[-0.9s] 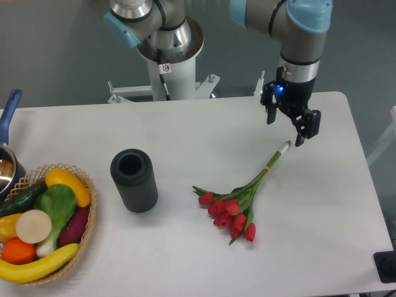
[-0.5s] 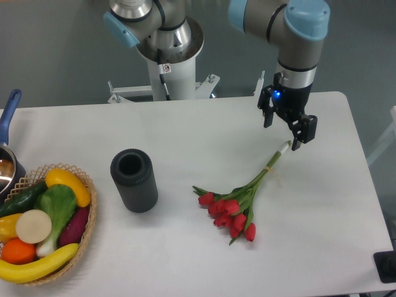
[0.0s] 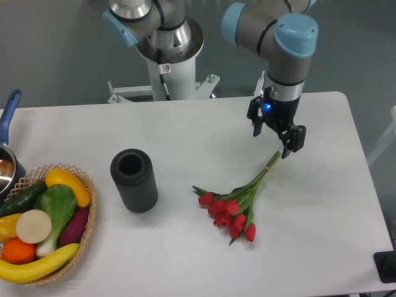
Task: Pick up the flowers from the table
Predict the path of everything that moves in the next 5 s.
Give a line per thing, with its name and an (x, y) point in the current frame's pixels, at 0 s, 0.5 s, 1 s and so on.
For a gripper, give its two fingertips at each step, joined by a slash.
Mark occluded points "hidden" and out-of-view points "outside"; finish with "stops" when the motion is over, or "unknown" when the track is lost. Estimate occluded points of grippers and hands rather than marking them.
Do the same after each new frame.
gripper: (285, 155)/(259, 135) (275, 166)/(246, 148) (266, 184)/(238, 167) (265, 190)/(237, 173) (270, 187)/(242, 171) (268, 191)/(241, 174) (262, 192)/(237, 175) (259, 190)/(244, 180) (256, 187)/(248, 183) (257, 187)/(250, 183) (256, 184)/(248, 180)

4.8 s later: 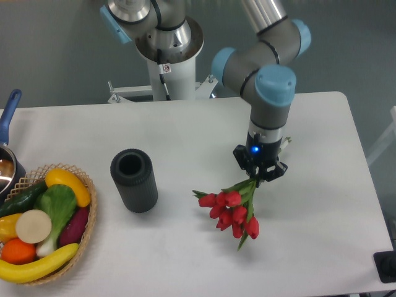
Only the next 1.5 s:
red tulip bouquet: (238, 199) (229, 189) (229, 175) (233, 161)
gripper: (261, 184)/(253, 180) (254, 175)/(244, 172) (245, 160)/(234, 156) (246, 158)/(235, 154)

